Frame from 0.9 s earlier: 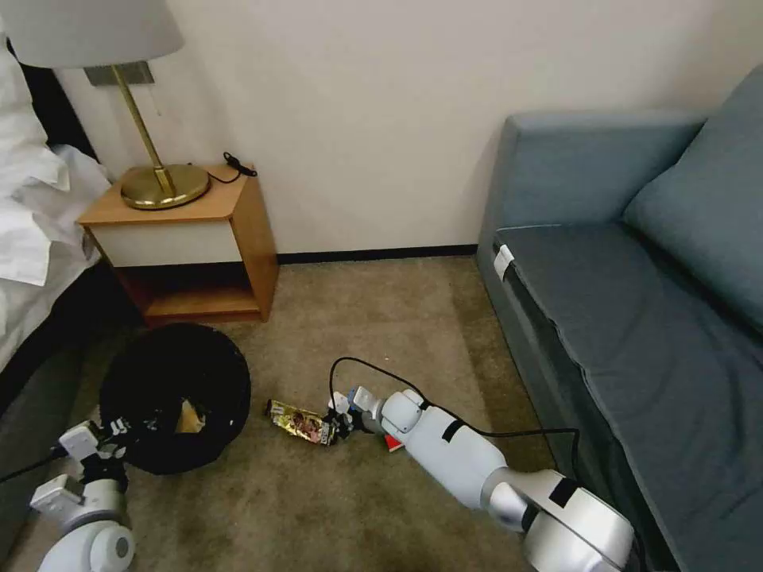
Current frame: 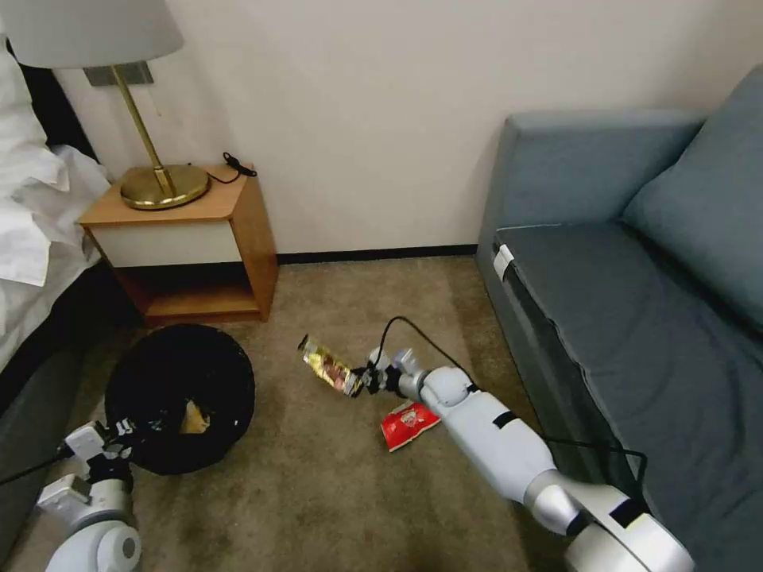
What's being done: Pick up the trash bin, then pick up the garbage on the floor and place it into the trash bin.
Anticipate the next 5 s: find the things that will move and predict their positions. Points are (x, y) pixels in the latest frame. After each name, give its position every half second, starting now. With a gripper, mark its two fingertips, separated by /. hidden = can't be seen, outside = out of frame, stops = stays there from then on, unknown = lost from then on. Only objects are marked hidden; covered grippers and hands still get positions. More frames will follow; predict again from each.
black-lined trash bin: (180, 399) (195, 392) (199, 387) (203, 382) stops
gold snack wrapper: (330, 367) (271, 315) (232, 335) (193, 355) (198, 376) (202, 381) stops
red snack packet: (410, 423) (410, 423) (410, 423) (410, 423) hidden hidden hidden (408, 425) (392, 412) (362, 390) (291, 342)
yellow scrap of trash: (193, 418) (206, 415) (211, 409) (216, 404) stops
robot's left gripper: (123, 402)/(124, 402) (140, 396)/(141, 395) (149, 384)/(151, 384) stops
robot's right gripper: (356, 363)/(355, 363) (295, 323)/(295, 323) (224, 358)/(224, 359) (225, 365)/(225, 365) (237, 358)/(219, 378) (334, 358)/(320, 399) (402, 398)/(399, 428) (403, 407)/(401, 426) (399, 413)/(399, 413) (367, 381)/(367, 381) (291, 329)/(291, 329)

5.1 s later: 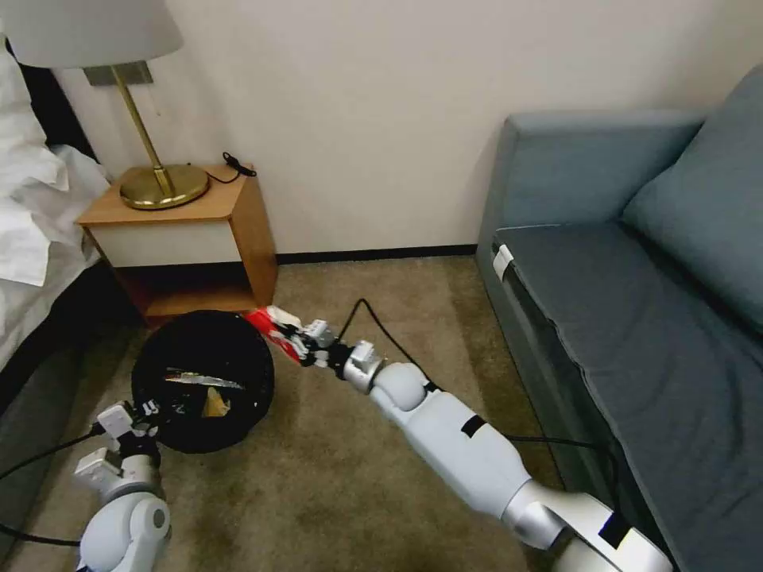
black-lined trash bin: (203, 381) (202, 381) (203, 383) (203, 383) (200, 380) (194, 385) (202, 413) (210, 429) stops
gold snack wrapper: (204, 380) hidden hidden (214, 381) (210, 382) (204, 392) (210, 424) (211, 441) stops
red snack packet: (278, 334) (185, 365) hidden hidden hidden (235, 384) (238, 411) (238, 426) stops
yellow scrap of trash: (216, 403) (215, 403) (217, 404) (218, 405) (220, 403) (218, 408) (224, 431) hidden hidden hidden hidden
robot's left gripper: (147, 387)/(148, 386) (146, 386)/(148, 385) (147, 386)/(148, 386) (148, 389)/(150, 388) (145, 384)/(146, 384) (137, 403)/(138, 402) (146, 455)/(147, 454) (146, 462)/(158, 444) (89, 434)/(135, 396) (132, 350)/(200, 346) (144, 352)/(208, 348)
robot's right gripper: (274, 324)/(274, 325) (204, 344)/(204, 344) (217, 360)/(215, 364) (232, 332)/(210, 359) (359, 312)/(321, 333) (411, 323)/(372, 338) (419, 329)/(380, 346) (423, 331)/(384, 349) (422, 330)/(382, 345) (441, 322)/(399, 330) (452, 324)/(410, 328)

